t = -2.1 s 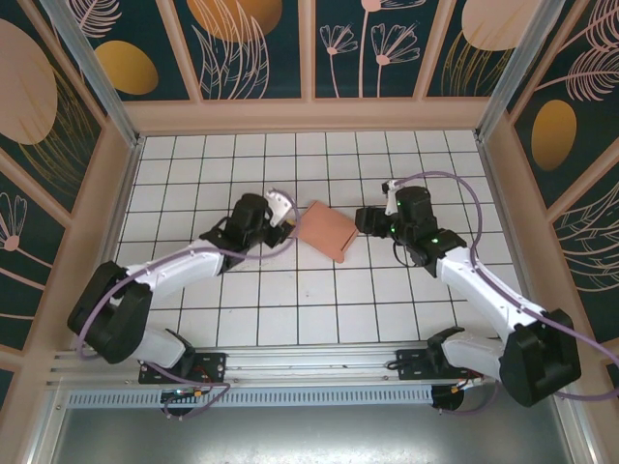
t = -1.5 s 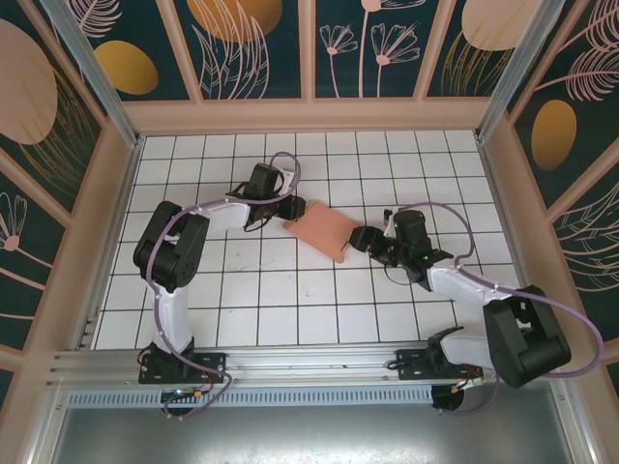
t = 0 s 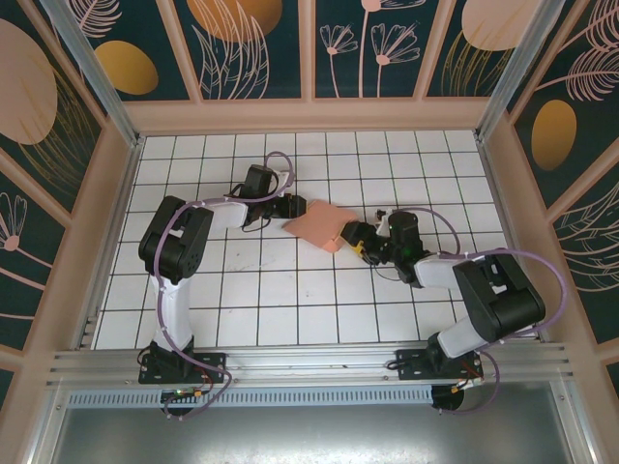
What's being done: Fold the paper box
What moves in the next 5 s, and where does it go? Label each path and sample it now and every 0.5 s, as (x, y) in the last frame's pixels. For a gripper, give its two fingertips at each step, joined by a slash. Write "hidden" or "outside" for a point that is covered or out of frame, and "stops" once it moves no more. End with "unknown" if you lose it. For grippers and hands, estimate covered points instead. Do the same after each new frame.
salmon pink paper box: (321, 226) (322, 222) (324, 217) (325, 217) (329, 219) (333, 218) (340, 208) (348, 199) (345, 205) (342, 212) (343, 211)
robot's left gripper: (298, 208)/(306, 208) (297, 209)/(305, 209) (296, 212)/(305, 212) (297, 213)/(307, 213) (299, 212)/(310, 213) (290, 208)/(310, 211) (260, 184)/(288, 199) (282, 193)/(305, 222) (304, 210)/(317, 235) (311, 210)/(321, 229) (315, 215)/(320, 224)
robot's right gripper: (340, 232)/(350, 243) (339, 225)/(348, 239) (341, 217)/(349, 231) (341, 215)/(350, 229) (340, 210)/(349, 222) (347, 220)/(353, 227) (357, 206)/(362, 213) (370, 198)/(372, 205) (365, 207)/(366, 214) (363, 211)/(364, 219) (361, 212)/(362, 220)

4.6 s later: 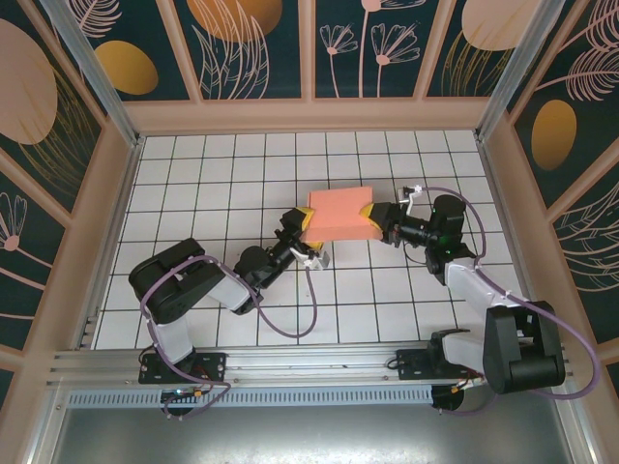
salmon pink paper box: (341, 214) (344, 211) (344, 210) (334, 218) (319, 231) (315, 241) (315, 241) (317, 234) (318, 237) (316, 233) (314, 229)
robot's left gripper: (312, 211)/(322, 229) (315, 215)/(320, 224) (319, 208)/(326, 220) (310, 221)/(315, 234) (290, 238)/(294, 250) (287, 246)/(291, 258) (288, 245)/(292, 258) (292, 239)/(297, 250) (292, 238)/(297, 249) (290, 232)/(299, 248) (279, 221)/(297, 243)
robot's right gripper: (361, 212)/(362, 220) (361, 212)/(362, 220) (386, 195)/(389, 204) (392, 188)/(408, 186) (351, 221)/(362, 211) (341, 226)/(350, 216) (344, 226)/(344, 226) stops

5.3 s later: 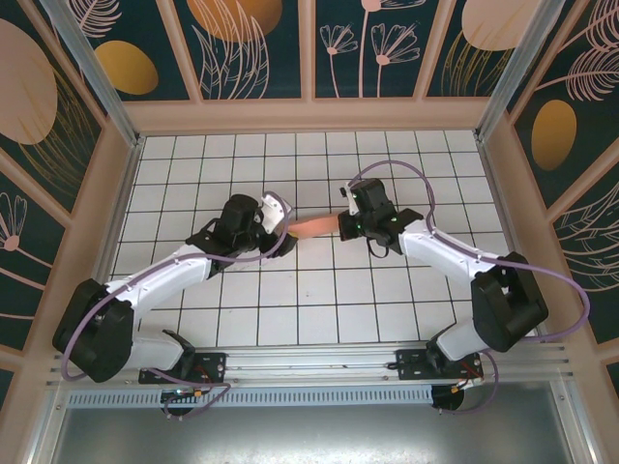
robot's left gripper: (278, 219)/(294, 235) (282, 213)/(297, 222) (280, 210)/(289, 214) (270, 207)/(279, 210) (277, 207)/(281, 208) (283, 205)/(283, 205) (289, 203)/(289, 203) (291, 201)/(292, 201) (287, 206)/(287, 206) (286, 210)/(286, 210) (288, 211)/(288, 211)
robot's right gripper: (343, 221)/(343, 221) (343, 213)/(343, 213) (340, 207)/(340, 207) (340, 208)/(340, 208) (339, 208)/(339, 208) (341, 207)/(341, 207) (344, 206)/(344, 206) (346, 206)/(346, 205) (343, 205)/(343, 205) (342, 206)/(342, 206) (326, 191)/(346, 187)

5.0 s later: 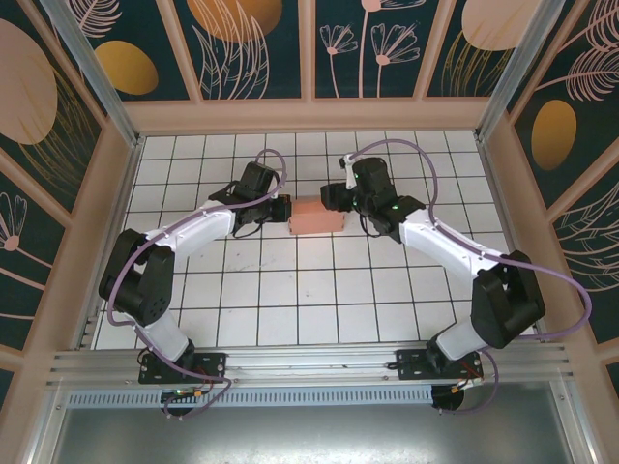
robot's left gripper: (288, 211)/(288, 211) (287, 214)/(291, 214) (289, 212)/(300, 213) (284, 205)/(298, 202) (289, 218)/(295, 217) (290, 216)/(296, 215) (290, 216)/(297, 215) (290, 216)/(297, 215) (283, 216)/(298, 215) (294, 182)/(312, 197) (325, 185)/(334, 201)
robot's right gripper: (326, 191)/(346, 187) (329, 200)/(348, 198) (329, 204)/(348, 202) (330, 207)/(349, 205) (330, 206)/(348, 205) (341, 191)/(355, 194) (337, 202)/(350, 203) (323, 203)/(343, 202) (328, 203)/(350, 203) (353, 197)/(376, 200) (359, 199)/(382, 203)

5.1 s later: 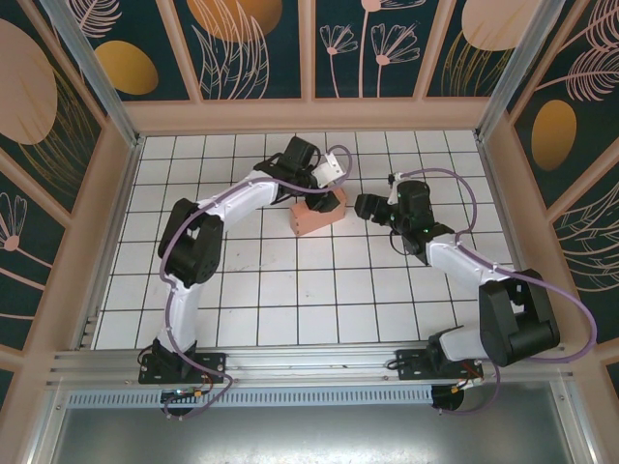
salmon pink paper box: (317, 213) (320, 211) (322, 210) (317, 212) (297, 215) (296, 215) (296, 215) (295, 214) (293, 210) (275, 204) (276, 205)
robot's left gripper: (328, 187)/(336, 201) (334, 186)/(343, 204) (340, 190)/(346, 202) (334, 190)/(340, 201) (309, 176)/(316, 189) (324, 185)/(330, 199) (305, 157)/(330, 180) (295, 176)/(320, 190) (297, 186)/(310, 193) (284, 181)/(295, 188) (284, 183)/(294, 191)

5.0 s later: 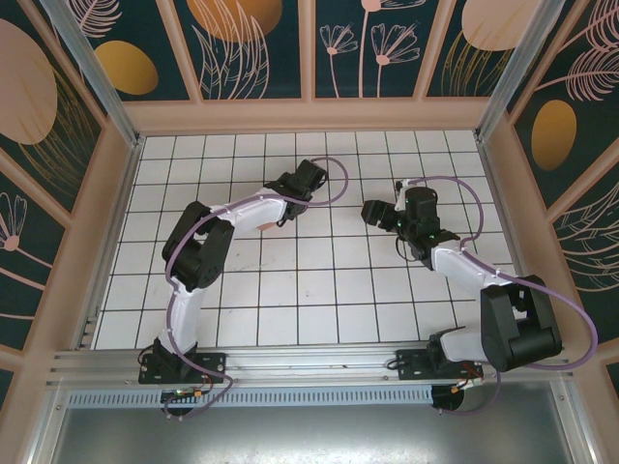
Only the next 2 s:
salmon pink paper box: (276, 205) (287, 211) stops
robot's left gripper: (284, 183)/(294, 191) (292, 177)/(314, 192) (219, 170)/(253, 174) (163, 209)/(197, 204) (166, 208)/(200, 203)
robot's right gripper: (367, 206)/(388, 211) (367, 206)/(389, 211) (399, 188)/(428, 194) (423, 212)/(455, 220) (422, 207)/(454, 213)

